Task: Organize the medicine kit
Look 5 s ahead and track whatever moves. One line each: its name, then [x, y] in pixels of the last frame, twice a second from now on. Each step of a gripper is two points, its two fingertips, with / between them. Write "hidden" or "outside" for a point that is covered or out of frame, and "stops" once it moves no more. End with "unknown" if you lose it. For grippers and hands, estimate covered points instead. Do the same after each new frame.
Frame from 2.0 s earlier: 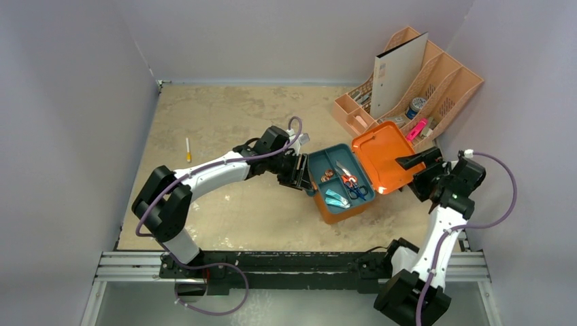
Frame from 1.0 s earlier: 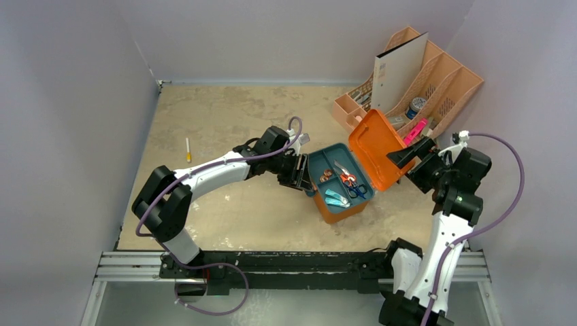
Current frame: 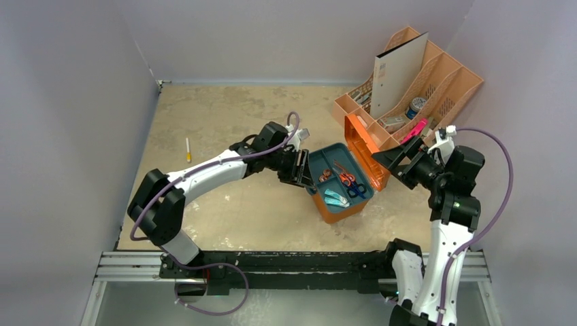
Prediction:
robot's left gripper: [306, 185]/[315, 186] [292, 163]/[302, 164] [289, 166]/[302, 166] [290, 166]/[304, 167] [290, 178]/[305, 178] [301, 185]/[315, 182] [309, 189]/[323, 185] [315, 189]/[329, 184] stops
robot's right gripper: [374, 154]/[387, 167] [371, 154]/[381, 164] [370, 157]/[375, 164] [369, 160]/[375, 168] [356, 165]/[357, 166] [333, 164]/[333, 164] stops

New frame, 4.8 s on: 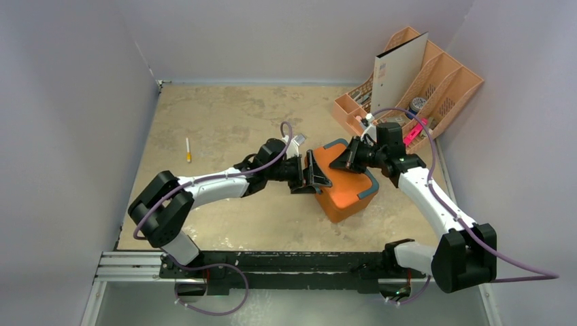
robot's left gripper: [317, 190]/[331, 184] [319, 191]/[333, 183] [316, 188]/[330, 180] [315, 190]/[324, 185] [312, 190]/[320, 186] [315, 189]/[318, 187] [314, 190]/[317, 189] stops

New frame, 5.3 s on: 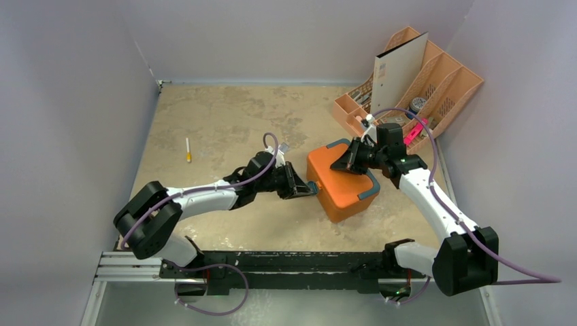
robot's left gripper: [312, 192]/[313, 191] [309, 192]/[311, 191] [312, 193]/[313, 191] [314, 192]/[316, 190] [318, 190]/[319, 189] [317, 189]/[318, 188] [318, 187]/[319, 185] [320, 184]/[320, 182] [319, 170]/[319, 164] [309, 171]/[313, 161] [299, 184]/[310, 176]
robot's right gripper: [331, 167]/[331, 167] [329, 168]/[329, 168] [329, 169]/[329, 169] [328, 169]/[328, 169] [328, 170]/[328, 170] [328, 172]/[328, 172] [329, 172]/[329, 172] [330, 173]/[330, 173] [331, 173]/[331, 173] [332, 172]/[332, 172] [343, 148]/[354, 151]

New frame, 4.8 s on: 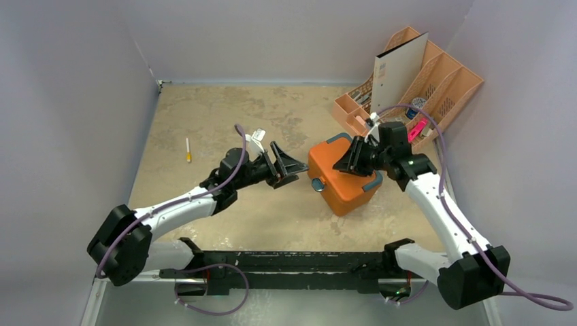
robot's left gripper: [299, 176]/[308, 167] [302, 185]/[313, 179] [308, 186]/[319, 179] [313, 182]/[322, 174] [315, 180]/[324, 171] [316, 184]/[325, 175] [311, 182]/[320, 172] [307, 182]/[317, 173] [304, 180]/[313, 173] [301, 181]/[306, 178] [305, 184]/[309, 182]
robot's right gripper: [334, 166]/[339, 168] [356, 148]/[372, 154] [350, 161]/[365, 167] [349, 163]/[362, 168] stops

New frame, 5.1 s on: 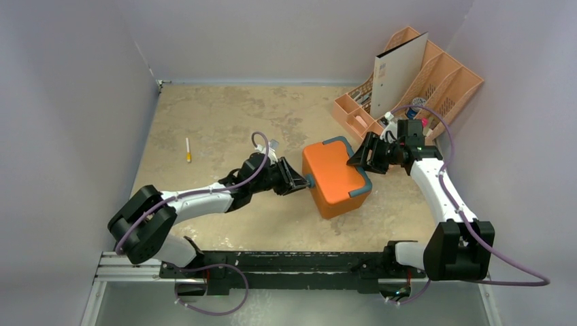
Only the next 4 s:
robot's left gripper: [306, 184]/[309, 182] [307, 185]/[309, 184] [308, 186]/[310, 185] [310, 186]/[312, 185] [319, 187]/[322, 185] [275, 164]/[290, 160] [234, 153]/[258, 157] [245, 163]/[268, 168] [245, 162]/[266, 166]
robot's right gripper: [347, 163]/[358, 168] [347, 163]/[358, 167] [346, 163]/[358, 167] [347, 164]/[363, 169] [352, 149]/[372, 155] [337, 164]/[356, 166] [334, 160]/[355, 161] [340, 158]/[360, 160] [340, 159]/[361, 161]

